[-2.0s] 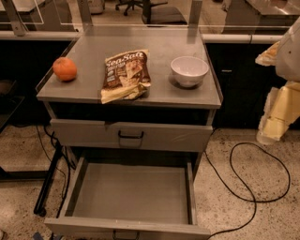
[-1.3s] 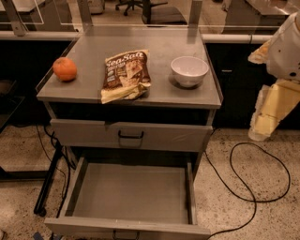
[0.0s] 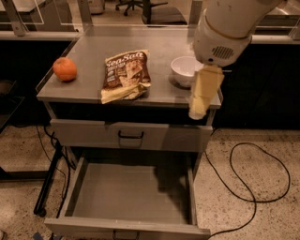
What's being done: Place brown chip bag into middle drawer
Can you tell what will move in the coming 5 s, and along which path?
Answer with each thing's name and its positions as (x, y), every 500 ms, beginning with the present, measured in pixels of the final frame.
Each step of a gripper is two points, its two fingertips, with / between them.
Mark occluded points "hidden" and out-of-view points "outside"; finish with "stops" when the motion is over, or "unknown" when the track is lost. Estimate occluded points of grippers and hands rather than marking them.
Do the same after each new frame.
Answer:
robot gripper with yellow fingers: (196, 116)/(191, 46) (171, 102)/(170, 39) (162, 98)/(163, 37) (140, 93)/(139, 35) (122, 88)/(119, 33) (121, 91)/(118, 37) (120, 95)/(117, 44) (123, 98)/(120, 51) (124, 99)/(122, 56) (124, 99)/(122, 59) (122, 96)/(121, 62)

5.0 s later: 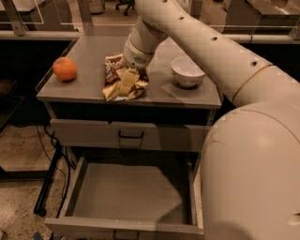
brown chip bag: (126, 76) (126, 75) (126, 73) (124, 71) (122, 68) (122, 69) (122, 68) (122, 69) (123, 68) (128, 87) (130, 117)
robot gripper with yellow fingers: (122, 96)/(121, 62) (123, 87)/(121, 68) (124, 81)/(122, 70) (123, 73)/(122, 65) (122, 62)/(120, 55) (122, 61)/(120, 54) (121, 59)/(120, 52) (120, 57)/(118, 50) (121, 57)/(120, 49) (126, 76)/(125, 68) (129, 106)/(127, 98)

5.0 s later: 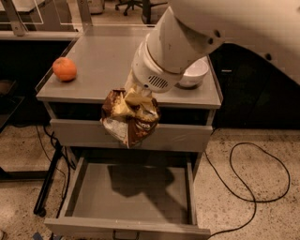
brown chip bag: (130, 117) (130, 119) (131, 137) (130, 155) (129, 164) (128, 179) (127, 187) (126, 185) (125, 183) (123, 179) (122, 181)
robot gripper with yellow fingers: (129, 106)/(127, 98) (128, 108)/(127, 100) (128, 127)/(127, 120) (127, 145)/(126, 138) (127, 154)/(125, 148) (126, 169)/(125, 164) (126, 177)/(124, 172) (125, 176)/(124, 171) (123, 175)/(122, 170) stops

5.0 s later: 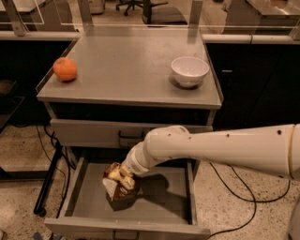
brown chip bag: (122, 181) (124, 180) (127, 180) (129, 180) (129, 184) (128, 190) (126, 199) (125, 202) stops
robot gripper with yellow fingers: (121, 175)/(120, 170) (124, 175)/(122, 171) (126, 175)/(124, 170) (128, 175)/(127, 170) (128, 179)/(126, 174) (126, 185)/(124, 180) (124, 195)/(122, 190) (123, 197)/(122, 193) (123, 198)/(121, 194) (123, 198)/(121, 194) (116, 208)/(121, 191)

